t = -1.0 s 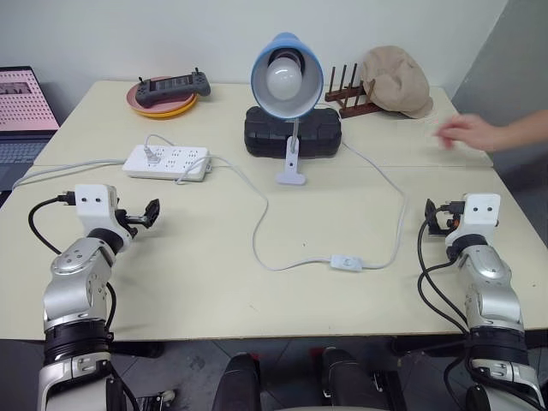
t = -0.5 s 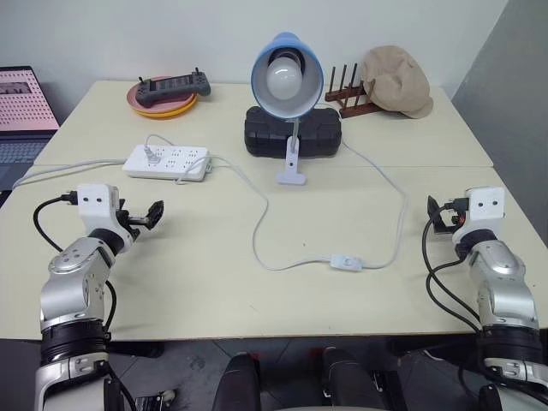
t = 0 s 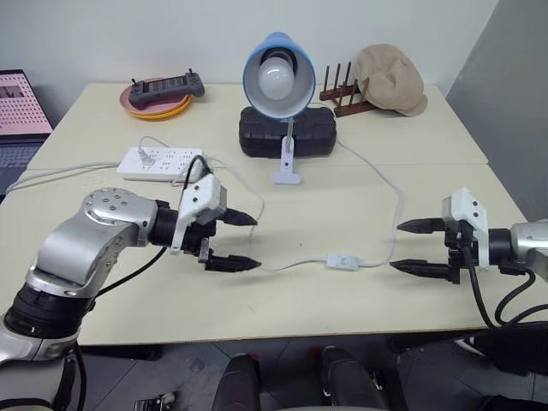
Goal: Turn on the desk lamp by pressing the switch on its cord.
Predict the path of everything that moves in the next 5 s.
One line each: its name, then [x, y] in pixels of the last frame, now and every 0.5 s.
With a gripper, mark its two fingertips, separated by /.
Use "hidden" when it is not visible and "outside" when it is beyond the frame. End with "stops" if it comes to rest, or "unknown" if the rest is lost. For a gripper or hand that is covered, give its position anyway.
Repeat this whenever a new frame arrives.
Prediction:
white inline cord switch: [344, 263] [344, 263] [344, 263] [336, 237] [326, 205] [322, 211] [317, 217] [313, 221] [311, 219] [306, 215] [303, 212]
left gripper: [261, 264]/[258, 223] [271, 269]/[270, 227] [275, 278]/[274, 235] [289, 259]/[287, 234] [306, 235]/[302, 234] [310, 231]/[306, 229] [314, 226]/[310, 223] [317, 222]/[313, 219] [312, 226]/[308, 224] [282, 234]/[271, 222] [247, 236]/[224, 209]
right gripper: [390, 264]/[396, 227] [350, 278]/[358, 238] [348, 277]/[352, 253] [339, 248]/[344, 231] [328, 218]/[336, 204] [324, 223]/[331, 209] [319, 229]/[326, 214] [316, 234]/[323, 218] [314, 232]/[321, 216] [309, 226]/[315, 212] [306, 222]/[312, 209]

